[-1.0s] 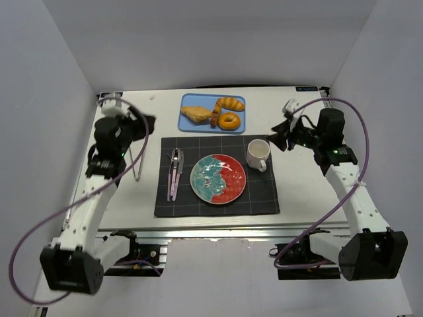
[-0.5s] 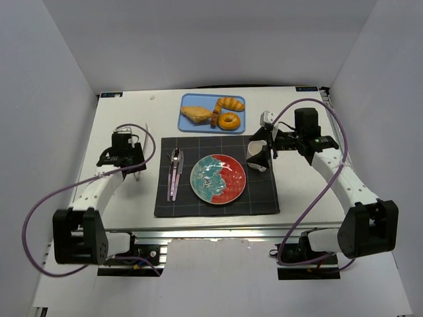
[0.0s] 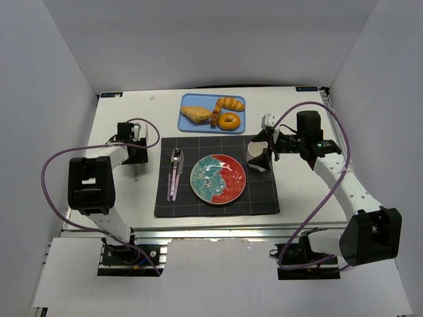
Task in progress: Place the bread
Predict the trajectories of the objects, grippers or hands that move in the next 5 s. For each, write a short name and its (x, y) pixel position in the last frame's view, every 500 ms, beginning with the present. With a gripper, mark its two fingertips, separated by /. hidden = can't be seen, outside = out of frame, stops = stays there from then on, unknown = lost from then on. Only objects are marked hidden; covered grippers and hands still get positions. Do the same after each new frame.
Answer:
metal tongs: (137, 151) (139, 150) (170, 121) (199, 114) (201, 117) (204, 120) (200, 127) (191, 159) (195, 179) (194, 177) (190, 162)
bread slice: (215, 115) (215, 115) (215, 115) (215, 115) (215, 115) (216, 114) (214, 118) (213, 146) (219, 170) (216, 175) (215, 176)
robot's left gripper: (129, 163)/(143, 161) (135, 158)/(136, 158) (169, 133)/(171, 132) (194, 121)/(201, 120) (197, 122)/(205, 123) (199, 127)/(204, 128) (199, 127)/(202, 128) (187, 166)/(189, 166) (192, 188)/(197, 187) (184, 184)/(193, 182) (187, 166)/(190, 165)
robot's right gripper: (247, 161)/(251, 140) (249, 160)/(254, 139) (253, 156)/(260, 135) (257, 155)/(264, 134) stops

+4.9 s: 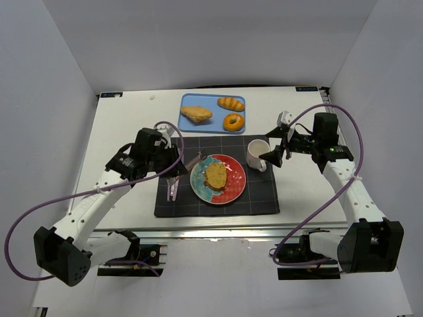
metal tongs: (186, 168) (205, 139) (213, 125) (213, 127) (214, 128) (214, 127) (202, 130) (190, 176) (191, 176) (181, 162) (145, 151)
golden bagel: (233, 122) (233, 122) (233, 122) (233, 122) (234, 122) (235, 121) (230, 118) (221, 168) stops
robot's left gripper: (184, 172)/(188, 172) (202, 142)/(207, 141) (208, 130)/(215, 128) (207, 133)/(214, 132) (209, 133)/(216, 132) (210, 132)/(214, 131) (195, 141)/(199, 141) (184, 183)/(188, 183) (182, 181)/(190, 181) (180, 167)/(182, 167) (140, 160)/(142, 160)

